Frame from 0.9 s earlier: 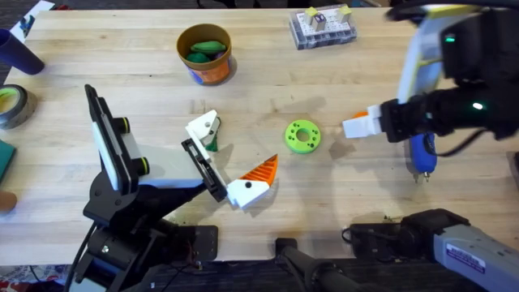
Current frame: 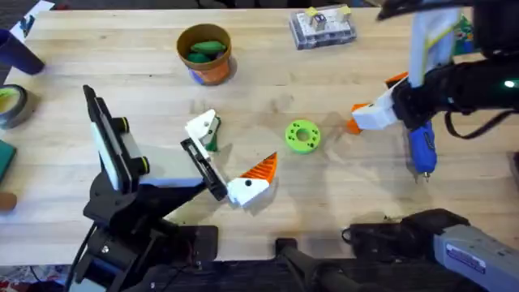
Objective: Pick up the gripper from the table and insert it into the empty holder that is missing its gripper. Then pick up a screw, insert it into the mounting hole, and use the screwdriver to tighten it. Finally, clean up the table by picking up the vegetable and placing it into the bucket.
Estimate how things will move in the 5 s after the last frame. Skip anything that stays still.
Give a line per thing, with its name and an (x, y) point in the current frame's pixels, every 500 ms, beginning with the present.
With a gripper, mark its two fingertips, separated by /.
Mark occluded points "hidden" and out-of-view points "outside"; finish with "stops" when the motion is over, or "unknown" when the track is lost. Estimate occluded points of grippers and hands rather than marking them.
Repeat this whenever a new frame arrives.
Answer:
orange gripper finger: (362, 122) (362, 122) (361, 122) (347, 107) (313, 93) (274, 113) (252, 120) (240, 121) (231, 121) (223, 118) (220, 117)
robot's left gripper: (247, 119)/(276, 154) (247, 119)/(276, 154) (247, 119)/(276, 154) (247, 119)/(276, 154) (247, 119)/(276, 154) (247, 119)/(276, 154) (247, 119)/(276, 154) (247, 119)/(276, 154) (247, 119)/(276, 154) (236, 111)/(268, 141) (239, 114)/(271, 145)
robot's right gripper: (356, 110)/(387, 87) (354, 129)/(378, 111) (362, 126)/(366, 123) (358, 106)/(358, 106) (329, 88)/(329, 88) (284, 117)/(284, 117) (260, 121)/(260, 121) (253, 119)/(253, 119) (246, 119)/(246, 119) (230, 115)/(230, 115) (226, 120)/(226, 120)

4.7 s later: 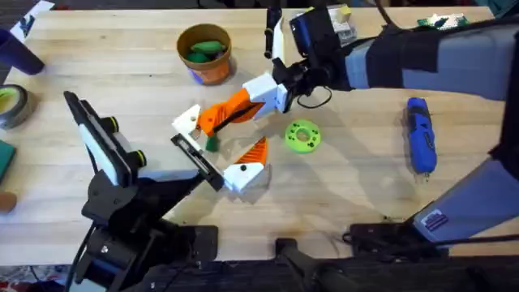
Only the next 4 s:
robot's left gripper: (234, 110)/(267, 139) (242, 116)/(273, 148) (242, 116)/(273, 147) (237, 113)/(269, 142) (236, 112)/(269, 141) (236, 112)/(269, 141) (239, 113)/(271, 144) (239, 113)/(271, 144) (244, 117)/(274, 150)
robot's right gripper: (228, 114)/(228, 114) (227, 117)/(227, 117) (222, 121)/(222, 121) (216, 116)/(216, 116) (215, 116)/(215, 116) (214, 115)/(215, 117) (209, 115)/(214, 122) (209, 114)/(215, 124) (212, 109)/(219, 121)

